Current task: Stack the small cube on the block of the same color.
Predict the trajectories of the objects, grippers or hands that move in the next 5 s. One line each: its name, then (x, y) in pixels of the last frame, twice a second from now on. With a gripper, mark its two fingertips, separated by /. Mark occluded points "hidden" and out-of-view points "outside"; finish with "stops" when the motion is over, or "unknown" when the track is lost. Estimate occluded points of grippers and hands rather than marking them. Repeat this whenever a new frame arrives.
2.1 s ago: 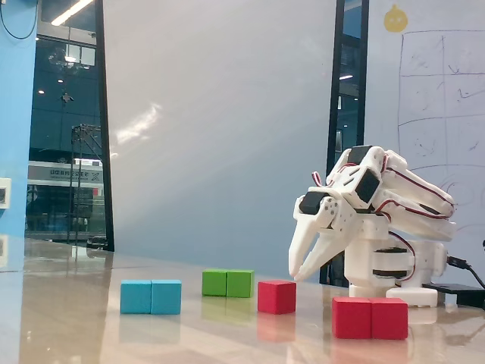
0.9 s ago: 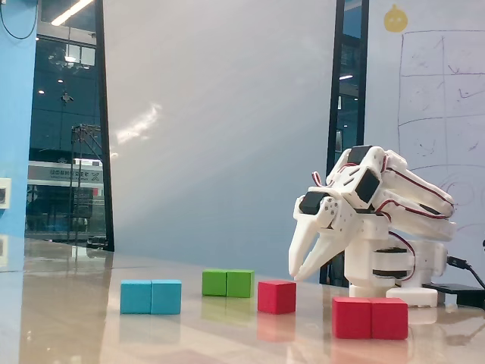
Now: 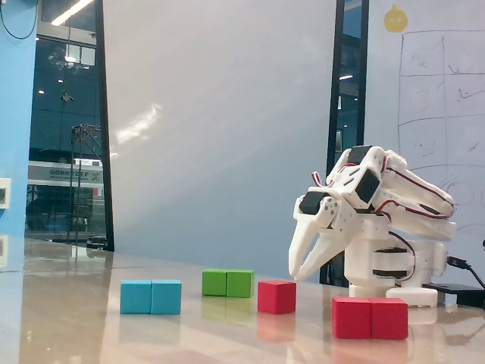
gripper: (296, 278)/(296, 278) (296, 278)/(296, 278) (299, 285)/(299, 285) (283, 227)/(283, 227) (273, 202)/(273, 202) (271, 218)/(271, 218) (287, 247)/(286, 247) (287, 248)/(286, 248) (292, 255)/(256, 259) (293, 285)/(256, 293) (292, 296)/(259, 305)

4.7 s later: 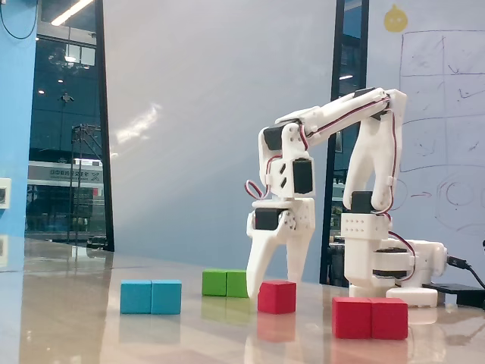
small red cube: (277, 297) (278, 297) (272, 283) (278, 239) (313, 212) (343, 232) (363, 251) (364, 261) (363, 265) (363, 273) (364, 280)
gripper: (292, 290)/(254, 300) (291, 299)/(271, 305) (291, 298)/(275, 303) (275, 248)/(260, 240) (345, 211)/(346, 194) (366, 242)/(370, 233) (369, 265)/(373, 262) (370, 270)/(374, 268) (369, 275)/(373, 273) (369, 284)/(373, 284) (369, 286)/(373, 286)

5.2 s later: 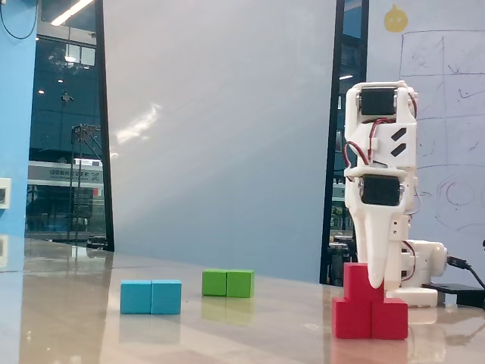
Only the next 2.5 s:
gripper: (369, 286)/(374, 286) (369, 286)/(375, 286) (369, 244)/(375, 236) (294, 212)/(280, 196) (278, 251)/(258, 235) (283, 271)/(269, 255)

